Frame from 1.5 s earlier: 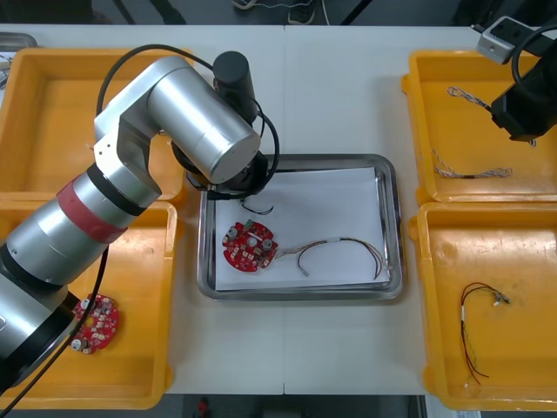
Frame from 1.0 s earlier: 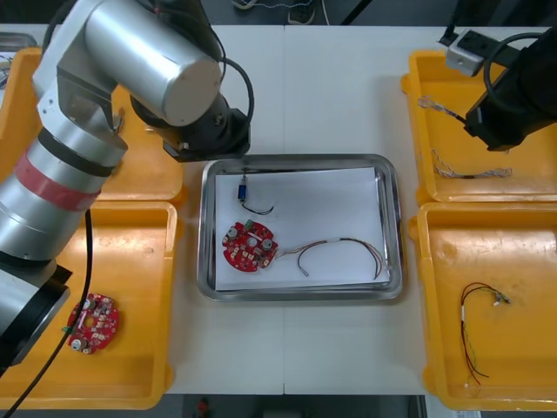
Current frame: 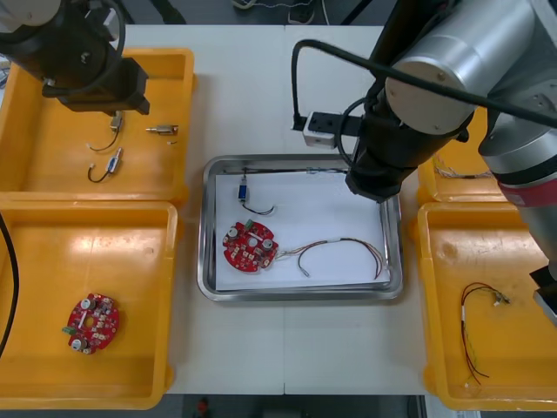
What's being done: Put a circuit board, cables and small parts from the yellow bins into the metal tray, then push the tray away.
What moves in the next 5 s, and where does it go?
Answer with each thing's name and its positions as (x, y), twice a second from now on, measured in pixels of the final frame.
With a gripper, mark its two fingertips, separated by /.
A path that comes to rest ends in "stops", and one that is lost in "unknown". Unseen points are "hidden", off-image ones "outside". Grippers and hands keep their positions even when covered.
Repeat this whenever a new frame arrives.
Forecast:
grey wire bundle: (356, 172) (348, 184) (339, 196) (342, 201) stops
silver solenoid with wire: (114, 127) (114, 127) (114, 127) (114, 127) (114, 127) (114, 127) (114, 127) (114, 127) (115, 126) (114, 114) (123, 108)
robot's left gripper: (146, 112)/(117, 114) (126, 102)/(100, 98) (120, 96)/(93, 93) (117, 106)/(92, 106) (130, 112)/(106, 111) (134, 117)/(110, 115) (132, 128)/(109, 126) (124, 128)/(117, 127) (125, 127)/(118, 126) (121, 109)/(114, 108) (129, 103)/(120, 101)
robot's right gripper: (360, 180)/(360, 179) (353, 187)/(353, 187) (343, 198)/(343, 198) (341, 208)/(341, 207) (343, 224)/(345, 198) (340, 224)/(342, 197) (351, 222)/(352, 195) (378, 189)/(385, 159) (418, 161)/(438, 136) (483, 174)/(512, 156) (548, 208)/outside

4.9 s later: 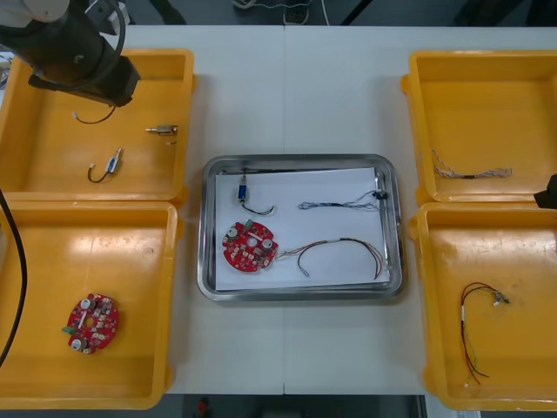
silver solenoid with wire: (112, 102) (166, 134) (220, 166) (251, 191) hidden hidden hidden hidden (263, 204) stops
robot's left gripper: (123, 102)/(115, 100) (175, 120)/(166, 119) (235, 155)/(226, 155) (258, 183)/(249, 183) (265, 189)/(258, 189) (266, 201)/(258, 200) (276, 201)/(250, 199) (275, 194)/(247, 192) (249, 166)/(218, 169) (175, 139)/(143, 145) (112, 160)/(80, 160)
robot's right gripper: (538, 201)/outside outside outside (550, 256)/outside (549, 256)/outside (549, 256)/outside (549, 256)/outside (549, 256)/outside (549, 256)/outside (536, 247)/outside (471, 227)/(498, 215)

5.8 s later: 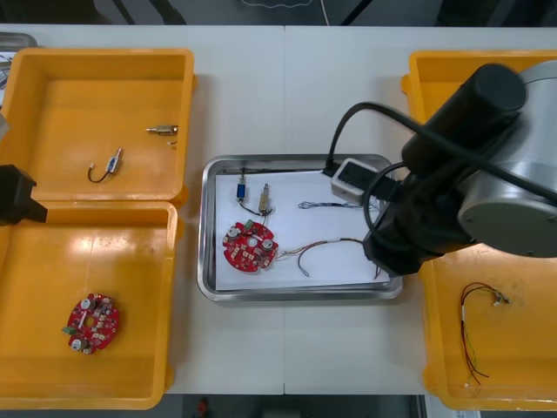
grey wire bundle: (343, 204) hidden hidden (343, 204) (343, 204) (344, 201) (340, 193) (336, 176) (337, 150) (339, 125) (341, 104)
silver solenoid with wire: (263, 204) (263, 204) (263, 204) (263, 204) (263, 204) (264, 200) (261, 192) (257, 176) (260, 150) (264, 124) (268, 102)
metal tray: (299, 227) (299, 227) (299, 227) (299, 227) (299, 227) (299, 223) (295, 214) (292, 196) (295, 168) (297, 141) (300, 118)
red circuit board: (250, 246) (250, 246) (250, 246) (250, 246) (250, 246) (250, 241) (246, 232) (243, 215) (247, 187) (250, 160) (254, 136)
blue solenoid with wire: (244, 195) (244, 195) (244, 195) (244, 195) (244, 195) (245, 190) (242, 182) (238, 166) (242, 141) (245, 116) (250, 94)
multicoloured cable: (332, 251) (332, 251) (332, 251) (332, 251) (332, 251) (332, 248) (328, 238) (324, 231) hidden hidden hidden
robot's left gripper: (42, 220)/(7, 223) (32, 242)/outside (38, 236)/(4, 239) stops
robot's right gripper: (369, 256)/(385, 229) (315, 287)/(321, 255) (306, 315)/(308, 284) (300, 311)/(301, 281) (304, 309)/(305, 279) (303, 297)/(303, 288) (301, 289)/(301, 280) (294, 267)/(294, 259) (298, 234)/(298, 227) (300, 200)/(300, 193) (301, 175)/(301, 169)

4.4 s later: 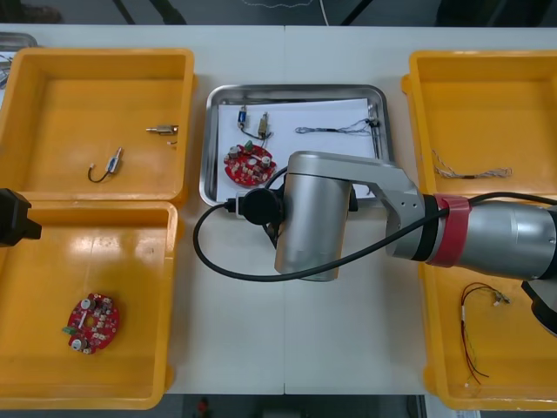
grey wire bundle: (339, 129) (341, 108) (343, 88) (343, 76) stops
silver solenoid with wire: (263, 129) (267, 107) (271, 85) (272, 72) stops
metal tray: (297, 145) (300, 123) (303, 100) (302, 88) stops
red circuit board: (250, 165) (253, 141) (257, 117) (257, 103) stops
blue solenoid with wire: (245, 120) (249, 99) (253, 77) (254, 64) stops
robot's right gripper: (300, 207)/(300, 200) (298, 180)/(298, 174) (305, 154)/(306, 148) (302, 141)/(302, 135) (301, 141)/(302, 128) (300, 143)/(303, 116) (300, 167)/(305, 138) (343, 195)/(355, 166) (370, 190)/(395, 168) (428, 204)/(458, 194) (499, 221)/(533, 219)

